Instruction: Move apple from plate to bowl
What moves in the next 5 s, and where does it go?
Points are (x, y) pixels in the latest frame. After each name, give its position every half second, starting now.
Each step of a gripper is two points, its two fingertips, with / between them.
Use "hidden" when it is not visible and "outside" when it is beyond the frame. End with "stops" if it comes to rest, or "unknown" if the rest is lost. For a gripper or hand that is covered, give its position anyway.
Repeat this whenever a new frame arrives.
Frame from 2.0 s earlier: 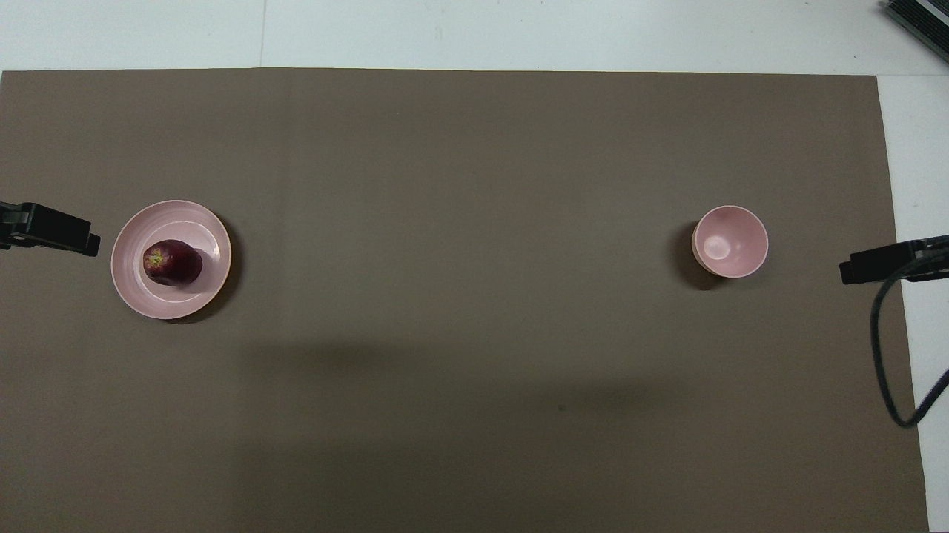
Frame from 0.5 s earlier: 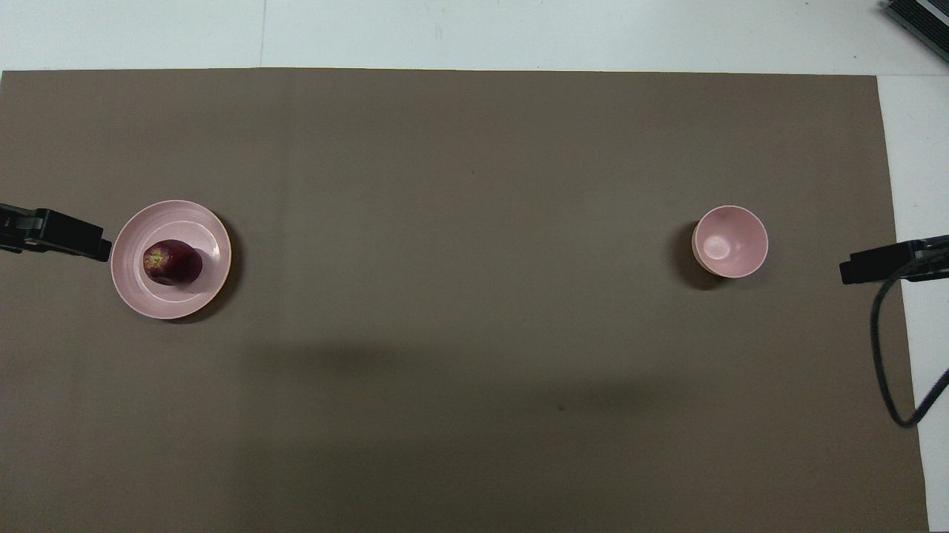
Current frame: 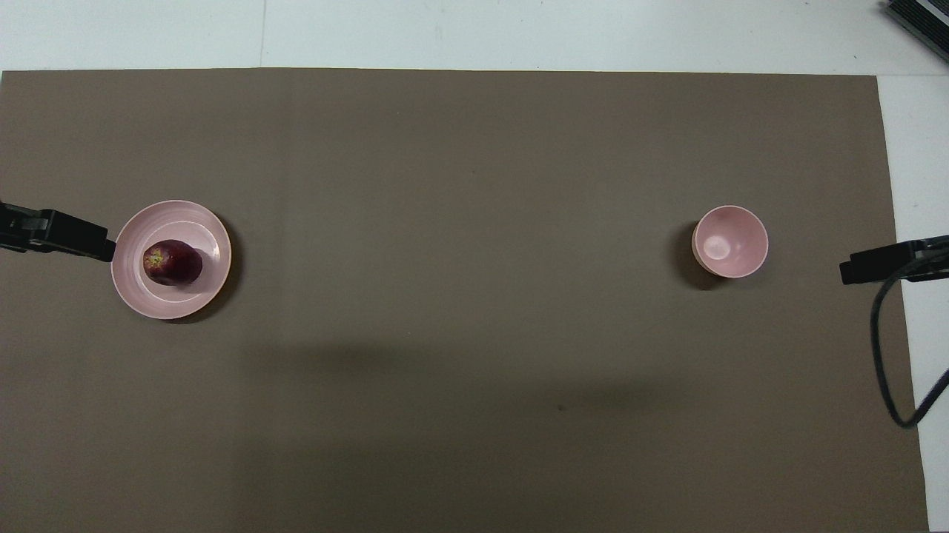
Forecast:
dark red apple: (172, 262) (172, 262) (172, 262) (172, 262) (172, 262) (172, 262) (172, 262) (172, 262) (163, 249) (163, 232) (192, 234)
robot's left gripper: (105, 251)/(24, 242) (110, 251)/(30, 244) (113, 251)/(35, 242) (130, 250)/(60, 236) (142, 256)/(84, 235) (182, 261)/(132, 242) (193, 272)/(145, 254) (199, 266)/(156, 250) (189, 252)/(150, 238) (192, 228)/(148, 221) (216, 238)/(169, 234)

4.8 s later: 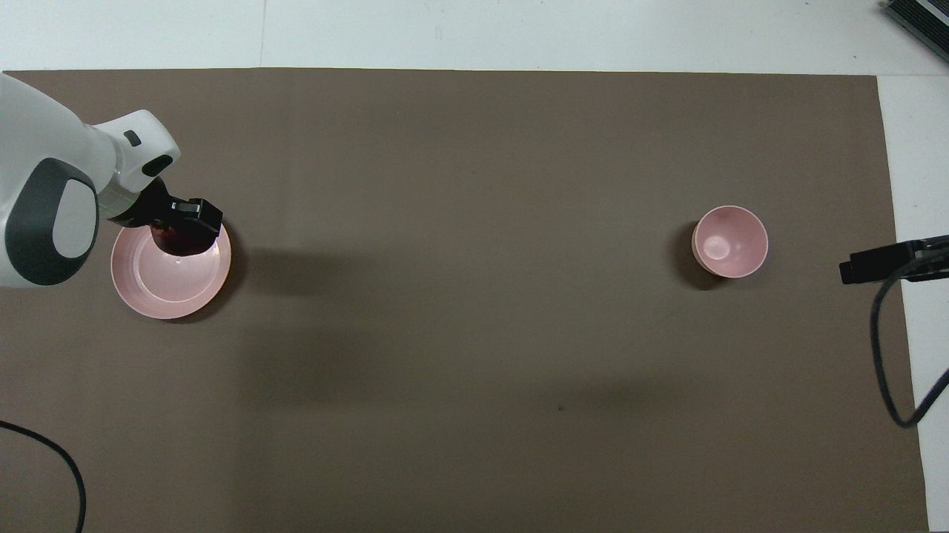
dark red apple: (184, 230) (212, 245) (251, 264) (330, 291) (398, 295) (447, 272) (504, 250) (547, 246) (575, 254) (603, 262) (640, 268)
robot's left gripper: (215, 229)/(168, 225) (230, 245)/(182, 248) (280, 251)/(237, 268) (359, 279)/(317, 302) (432, 280)/(394, 316) (470, 252)/(442, 302) (537, 213)/(524, 275) (566, 219)/(557, 282) (589, 226)/(583, 292) (621, 230)/(620, 297) (648, 228)/(656, 295)
robot's right gripper: (930, 265)/(846, 272) (930, 265)/(846, 272) (930, 265)/(846, 272) (930, 265)/(846, 272) (930, 265)/(846, 272) (930, 265)/(846, 272) (925, 275)/(844, 288) (773, 261)/(717, 267) (717, 245)/(693, 224) (695, 244)/(678, 207) (683, 258)/(663, 224)

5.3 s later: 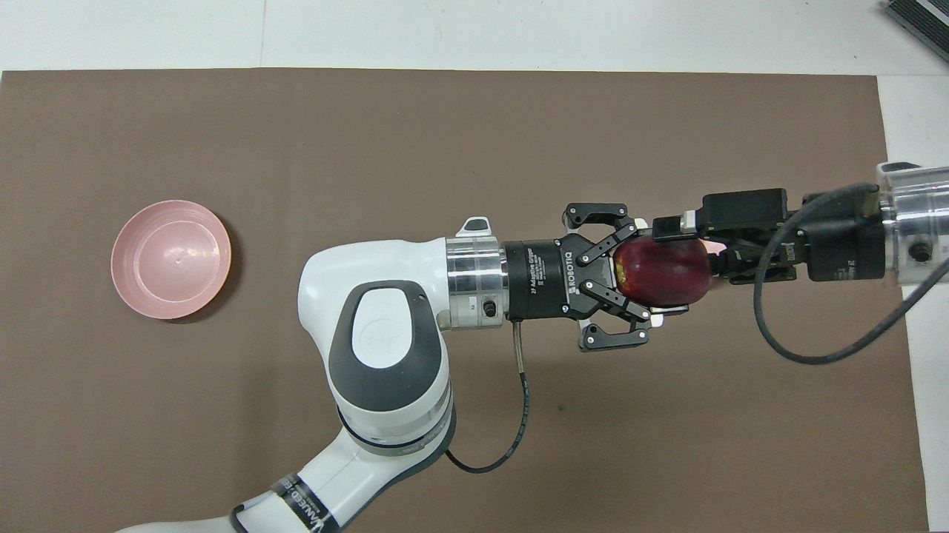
dark red apple: (661, 271) (676, 274) (679, 270) (679, 272) (696, 270) (732, 253) (756, 233) (744, 238) (738, 241) stops
robot's left gripper: (670, 234)/(682, 302) (682, 237)/(698, 305) (685, 236)/(701, 303) (684, 237)/(701, 303) (677, 218)/(698, 304) (630, 204)/(629, 289) (520, 226)/(480, 286) (437, 235)/(383, 264) (362, 230)/(301, 242) (236, 213)/(170, 213) (140, 253)/(64, 247)
robot's right gripper: (676, 262)/(654, 230) (676, 277)/(652, 247) (687, 289)/(665, 259) (684, 289)/(663, 264) (702, 289)/(671, 268) (768, 270)/(721, 258) (786, 236)/(734, 237) (772, 237)/(723, 240) (765, 239)/(717, 241) (765, 245)/(719, 247) (762, 248)/(715, 250)

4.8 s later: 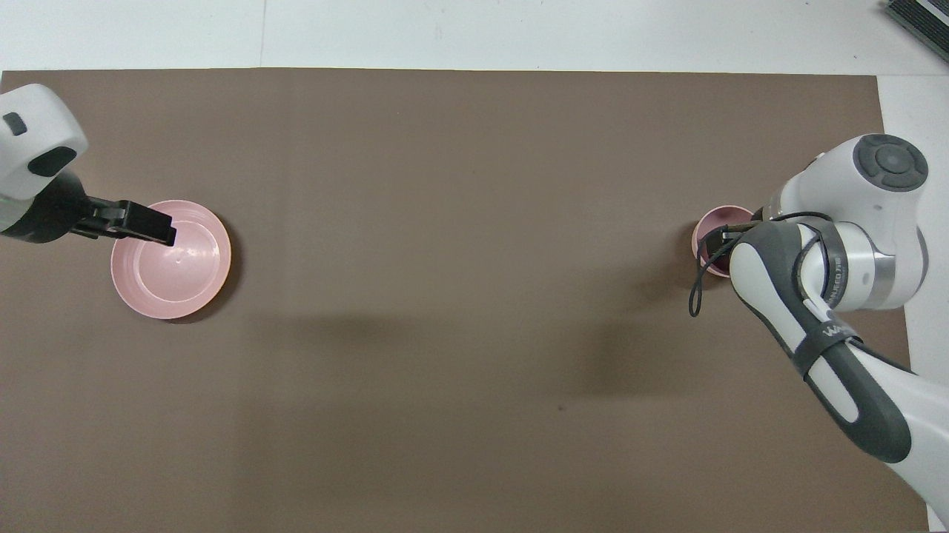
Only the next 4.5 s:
robot's left gripper: (167, 237)/(95, 230) (115, 290)/(35, 283) (104, 296)/(22, 290) stops
robot's right gripper: (762, 248)/(716, 249) (764, 244)/(710, 247) (803, 212)/(742, 215) (915, 232)/(833, 233) outside/(892, 277) outside/(885, 284) outside/(860, 289) (895, 295)/(800, 292) outside/(859, 276) outside/(871, 282)

